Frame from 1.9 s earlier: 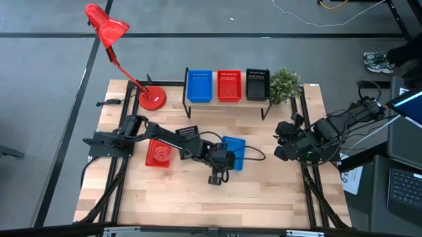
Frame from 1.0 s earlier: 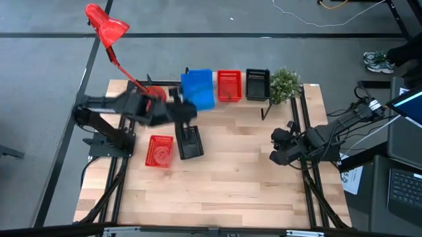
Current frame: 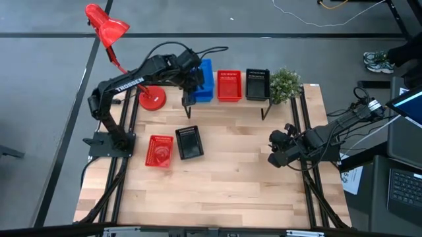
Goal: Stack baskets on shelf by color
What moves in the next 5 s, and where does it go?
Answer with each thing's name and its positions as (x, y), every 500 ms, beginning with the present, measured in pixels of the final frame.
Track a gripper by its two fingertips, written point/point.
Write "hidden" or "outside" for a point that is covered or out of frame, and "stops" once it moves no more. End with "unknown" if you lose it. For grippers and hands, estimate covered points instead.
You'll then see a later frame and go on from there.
blue plastic basket: (200, 78) (201, 81) (201, 85) stops
black plastic basket: (189, 142) (189, 142) (189, 142) (189, 142) (189, 142) (189, 142) (189, 142) (189, 142) (233, 188) (235, 191) (235, 192)
robot's left gripper: (198, 90)/(198, 90) (199, 94)/(199, 94) (196, 92)/(197, 95) (196, 93)/(197, 98) (176, 118)/(177, 123) (186, 138)/(186, 140) (215, 157)/(215, 157) (193, 152)/(193, 152) (230, 164)/(230, 164) (191, 146)/(191, 146) (174, 136)/(174, 136)
robot's right gripper: (269, 146)/(272, 142) (269, 146)/(272, 142) (269, 146)/(272, 142) (269, 146)/(272, 142) (266, 147)/(268, 143) (265, 148)/(267, 144) (262, 148)/(265, 144) (262, 148)/(264, 144) (260, 149)/(262, 145) (250, 183)/(249, 178) (236, 193)/(236, 188)

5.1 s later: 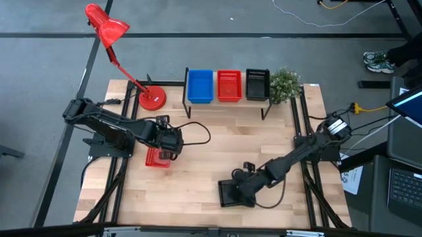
black plastic basket: (235, 192) (244, 156) (244, 155) (244, 155) (244, 155) (242, 155) (236, 152) (236, 152) (234, 149) (231, 143) (229, 143)
robot's right gripper: (237, 190)/(237, 185) (242, 153)/(244, 149) (230, 156)/(231, 152) (257, 163)/(256, 159) (265, 160)/(262, 157) (263, 160)/(260, 157) (251, 167)/(248, 164) (242, 174)/(240, 169) (241, 172)/(239, 168) (235, 167)/(234, 163) (234, 162)/(233, 157)

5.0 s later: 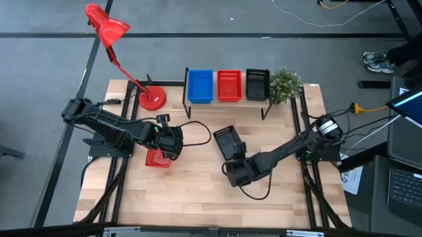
black plastic basket: (229, 143) (229, 143) (231, 144) (242, 114) (271, 83) (266, 77) (261, 78) (261, 80) (258, 85) stops
robot's left gripper: (176, 133)/(176, 133) (176, 133)/(176, 133) (176, 133)/(176, 133) (177, 133)/(177, 133) (174, 134)/(174, 134) (175, 137)/(175, 137) (175, 137)/(175, 137) (175, 137)/(175, 137) (175, 137)/(175, 137) (173, 138)/(173, 138) (159, 159)/(159, 159)
robot's right gripper: (234, 162)/(233, 157) (235, 160)/(235, 156) (231, 161)/(231, 161) (240, 133)/(240, 133) (265, 97)/(265, 97) (259, 95)/(259, 95) (258, 93)/(258, 93) (258, 95)/(258, 94) (257, 97)/(258, 92) (253, 102)/(255, 97) (256, 127)/(258, 122)

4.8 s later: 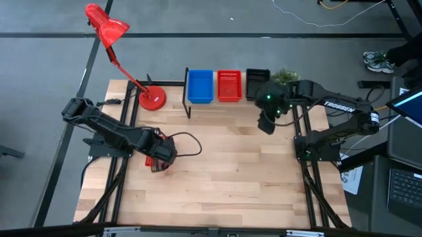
red plastic basket: (160, 151) (160, 151) (160, 151) (157, 150) (153, 142) (151, 138) (151, 138) (152, 138) (157, 140) (163, 142) (179, 143)
robot's left gripper: (162, 151)/(162, 151) (157, 165)/(157, 165) (161, 167)/(161, 173) (163, 166)/(162, 172) (165, 163)/(165, 170) (155, 149)/(156, 155) (153, 144)/(154, 151) (156, 148)/(159, 154) (156, 150)/(159, 155) (157, 152)/(160, 156) (184, 159)/(184, 159)
robot's right gripper: (258, 121)/(260, 116) (253, 130)/(254, 125) (252, 132)/(254, 126) stops

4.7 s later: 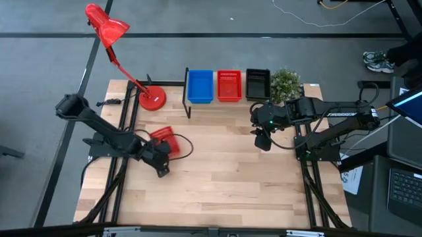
red plastic basket: (165, 143) (188, 142) (212, 142) (216, 142) (216, 143) (216, 143) (217, 142) (218, 141) (222, 126) (229, 102) (236, 77)
robot's left gripper: (169, 159)/(169, 160) (195, 161)/(195, 161) (215, 157)/(215, 157) (217, 155)/(217, 159) (177, 150)/(177, 154) (154, 146)/(155, 151) (151, 142)/(152, 146) (153, 141)/(154, 146) stops
robot's right gripper: (251, 133)/(253, 127) (251, 133)/(252, 127) (251, 133)/(253, 127) (251, 133)/(253, 127) (250, 142)/(251, 136) (221, 158)/(222, 152) (208, 159)/(209, 153) (213, 158)/(214, 152) (216, 166)/(216, 166) (216, 152)/(216, 152) (231, 103)/(231, 103)

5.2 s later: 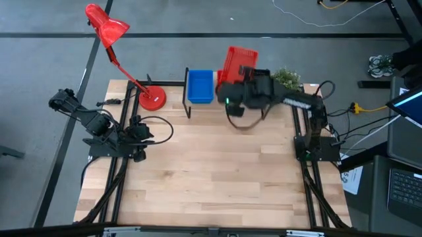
red plastic basket: (239, 68) (258, 63) (269, 61) (250, 69) (231, 77) (231, 78) (230, 82) (228, 86) stops
robot's left gripper: (155, 138)/(156, 142) (156, 137)/(156, 141) (156, 137)/(156, 141) (156, 136)/(156, 141) (156, 136)/(156, 140) (156, 136)/(156, 140) (156, 136)/(156, 140) (156, 136)/(156, 140) (156, 136)/(156, 140) (155, 138)/(156, 142) (164, 140)/(165, 144)
robot's right gripper: (235, 88)/(235, 88) (250, 76)/(250, 76) (268, 81)/(268, 81) (234, 86)/(234, 86) (228, 93)/(228, 93) (230, 93)/(230, 93) (229, 97)/(229, 96) (229, 98)/(229, 94) (229, 98)/(231, 92) (245, 125)/(246, 120) (256, 154)/(256, 148)

